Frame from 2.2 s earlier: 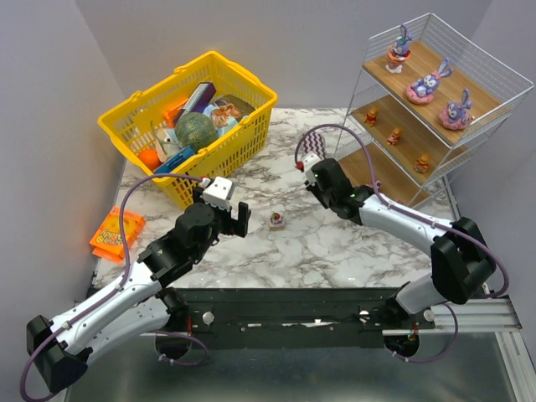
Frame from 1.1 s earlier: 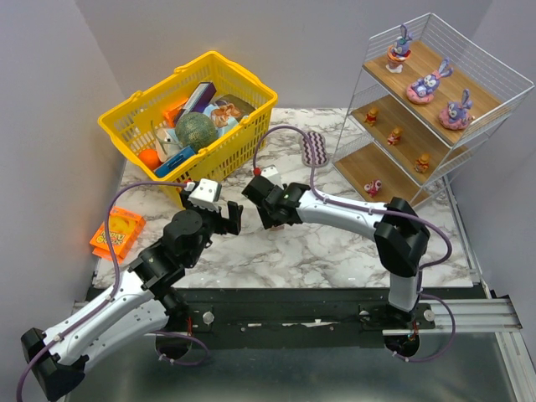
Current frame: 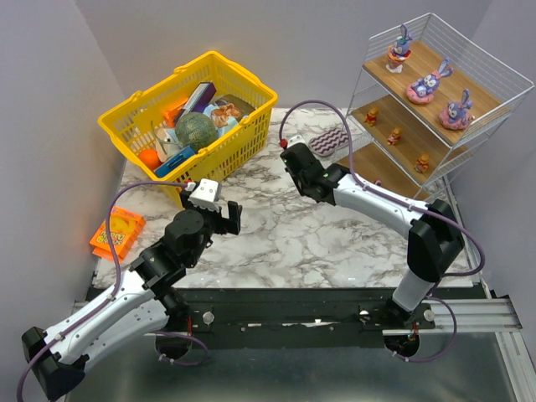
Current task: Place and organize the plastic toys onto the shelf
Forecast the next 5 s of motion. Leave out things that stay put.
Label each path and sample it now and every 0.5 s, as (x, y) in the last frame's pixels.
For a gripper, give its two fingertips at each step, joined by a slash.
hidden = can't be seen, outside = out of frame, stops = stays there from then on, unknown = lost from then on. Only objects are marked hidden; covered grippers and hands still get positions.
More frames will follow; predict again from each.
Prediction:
three-tier wire and wood shelf: (425, 116) (425, 116) (425, 116) (425, 116) (425, 116) (425, 116) (425, 116) (420, 116) (403, 114) (381, 112) (362, 114)
purple zigzag sponge: (329, 142) (329, 142) (329, 142) (329, 142) (329, 142) (329, 142) (331, 142) (332, 142) (327, 141) (312, 143) hidden
robot's left gripper: (211, 198)/(240, 206) (211, 198)/(241, 206) (223, 197)/(251, 207) (271, 163)/(297, 176) (318, 134)/(341, 147) (335, 123)/(353, 133) (340, 121)/(346, 124) (341, 125)/(341, 125) (327, 134)/(327, 134) (307, 143)/(307, 143) (289, 154)/(289, 154)
robot's right gripper: (307, 182)/(307, 182) (306, 181)/(309, 179) (327, 184)/(342, 179) (343, 191)/(363, 187) (355, 215)/(377, 219) (372, 230)/(392, 237) (377, 233)/(398, 241) (380, 233)/(400, 242) (381, 235)/(401, 246) (381, 235)/(400, 247) (388, 229)/(404, 242)

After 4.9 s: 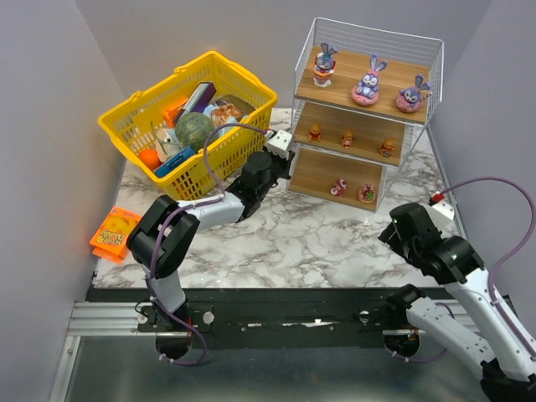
robot's left gripper: (292, 152)/(292, 152) (284, 156)/(284, 156) (275, 154)/(289, 160) (273, 154)/(292, 163) (265, 160)/(289, 171) (261, 152)/(287, 163) (262, 149)/(288, 161) (260, 149)/(286, 160) (256, 153)/(283, 164) (250, 160)/(277, 171) (245, 174)/(272, 182)
robot's right gripper: (386, 233)/(403, 245) (411, 204)/(425, 220) (418, 146)/(430, 165) (411, 115)/(412, 137) (394, 113)/(390, 135) (399, 112)/(390, 133) (402, 118)/(393, 133) (401, 124)/(395, 133) (397, 131)/(393, 141) (391, 160)/(391, 172) (399, 195)/(403, 206)

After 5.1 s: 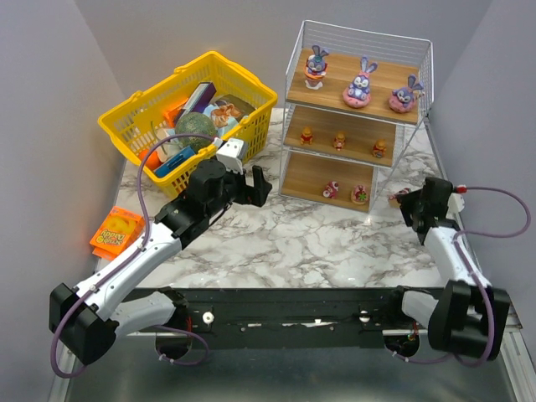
pink bear cake toy: (400, 198) (389, 207) (360, 222) (334, 220) (326, 212) (323, 211) (319, 210) (318, 207) (316, 207) (307, 203) hidden
robot's left gripper: (245, 178)/(271, 185) (259, 188)/(283, 195) (283, 196)/(302, 199) (310, 194)/(328, 192) (302, 203)/(322, 197) (306, 203)/(322, 197) (312, 201)/(320, 198) (310, 201)/(319, 197) (308, 199)/(317, 197) (300, 195)/(310, 196) (295, 192)/(306, 193)
robot's right gripper: (400, 198)/(404, 210) (388, 212)/(396, 220) (362, 227)/(370, 228) (339, 224)/(348, 221) (326, 210)/(337, 207) (320, 210)/(332, 206) (319, 211)/(331, 207) (316, 206)/(328, 202) (314, 206)/(327, 203) (322, 212)/(346, 210) (345, 223)/(370, 227)

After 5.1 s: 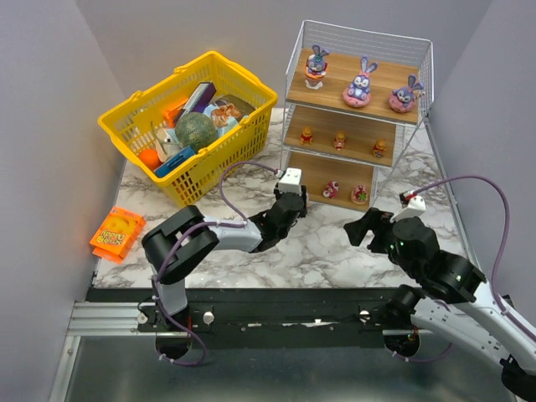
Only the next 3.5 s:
robot's left gripper: (294, 194)/(305, 195) (295, 190)/(306, 192) (294, 182)/(304, 183) (295, 180)/(306, 182) (289, 180)/(312, 184) (289, 187)/(316, 193) (245, 199)/(273, 203) (212, 210)/(240, 215)
robot's right gripper: (347, 225)/(372, 229) (356, 231)/(378, 235) (355, 233)/(377, 236) (356, 233)/(378, 237) (356, 233)/(378, 237) (355, 232)/(378, 237) (378, 228)/(399, 236) (394, 229)/(414, 238)

